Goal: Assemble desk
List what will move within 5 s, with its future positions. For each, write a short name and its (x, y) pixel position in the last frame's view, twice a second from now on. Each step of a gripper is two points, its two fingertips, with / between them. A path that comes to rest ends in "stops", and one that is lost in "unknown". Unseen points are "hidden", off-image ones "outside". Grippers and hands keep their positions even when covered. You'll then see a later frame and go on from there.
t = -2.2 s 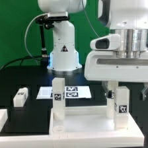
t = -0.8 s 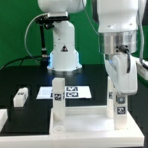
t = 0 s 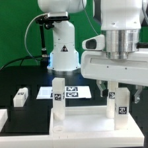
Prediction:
gripper: (108, 97)/(133, 101) (113, 98)/(140, 100) (118, 98)/(131, 100) (117, 97)/(122, 102) (118, 97)/(120, 102) (119, 98)/(137, 103) (107, 102)/(134, 102) (111, 102)/(129, 103) (119, 103)/(119, 103) (123, 99)/(123, 99) (113, 95)/(132, 96)

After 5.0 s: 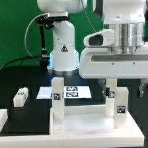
white desk leg: (121, 108) (121, 108) (120, 108) (118, 108) (119, 108) (121, 109) (118, 109) stops
white desk top: (90, 120) (90, 120) (89, 120) (86, 119) (87, 119) (88, 120) (87, 120) stops
gripper: (113, 95)/(132, 96) (107, 97)/(133, 97) (111, 96)/(129, 98) (115, 96)/(125, 98) (121, 97)/(126, 101) (124, 98)/(124, 102) (123, 97)/(123, 104) (114, 84)/(116, 90) (109, 83)/(112, 87) (94, 78)/(99, 81) (58, 70)/(70, 70)

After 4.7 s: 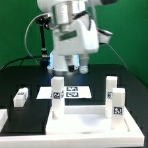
white desk leg: (21, 97) (21, 97) (21, 97) (21, 97) (21, 97) (21, 97) (21, 97) (21, 97) (20, 97) (21, 93) (20, 86)
gripper: (72, 72)/(82, 73) (56, 71)/(72, 70) (27, 76)/(48, 74) (6, 85)/(28, 83) (3, 95)/(24, 93) (5, 98)/(24, 95) (5, 99)/(24, 98) (7, 99)/(26, 99) (12, 99)/(20, 99) (12, 99)/(20, 99) (11, 80)/(20, 80)

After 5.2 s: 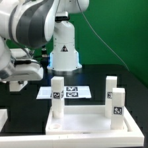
white desk leg: (118, 109) (118, 109) (118, 109) (118, 109) (118, 109) (118, 109) (118, 109) (118, 109) (116, 109) (115, 109) (115, 109)
white desk leg: (19, 83) (15, 74) (27, 81) (39, 88) (45, 93) (50, 98) (53, 103) (57, 104) (55, 106) (54, 107) (54, 107)
gripper: (10, 82)/(19, 82) (5, 66)/(16, 66) (15, 68)/(26, 68) (39, 71)/(50, 71) (39, 73)/(51, 73) (45, 78)/(57, 79) (48, 83)/(60, 85) (51, 84)/(63, 85) (51, 87)/(62, 88) (50, 88)/(61, 89) (43, 87)/(68, 90)

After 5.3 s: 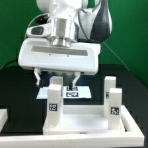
white desk leg: (115, 109) (115, 109) (115, 109) (115, 109) (116, 109) (119, 109) (122, 109) stops
white desk leg: (54, 107) (54, 107) (54, 107) (54, 107) (53, 108) (55, 109) (58, 110) stops
white desk top: (84, 120) (84, 120) (84, 120) (84, 120) (85, 120) (87, 120) (90, 121) stops
gripper: (42, 87)/(68, 90) (36, 80)/(63, 81) (36, 83)/(62, 82) (39, 94)/(66, 93) (43, 95)/(60, 95) (47, 96)/(56, 98) (54, 96)/(56, 100) (55, 95)/(59, 102) (49, 96)/(67, 102) (46, 98)/(71, 100) (54, 98)/(63, 100)

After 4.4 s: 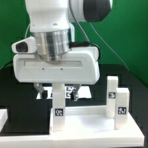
gripper: (46, 98)/(71, 100) (54, 98)/(64, 100) (57, 98)/(59, 102) (54, 98)/(62, 104) (47, 99)/(69, 101) (47, 102)/(74, 99) (52, 101)/(63, 102) (53, 99)/(57, 103) (55, 98)/(64, 103) (51, 100)/(72, 103) (47, 104)/(70, 102)

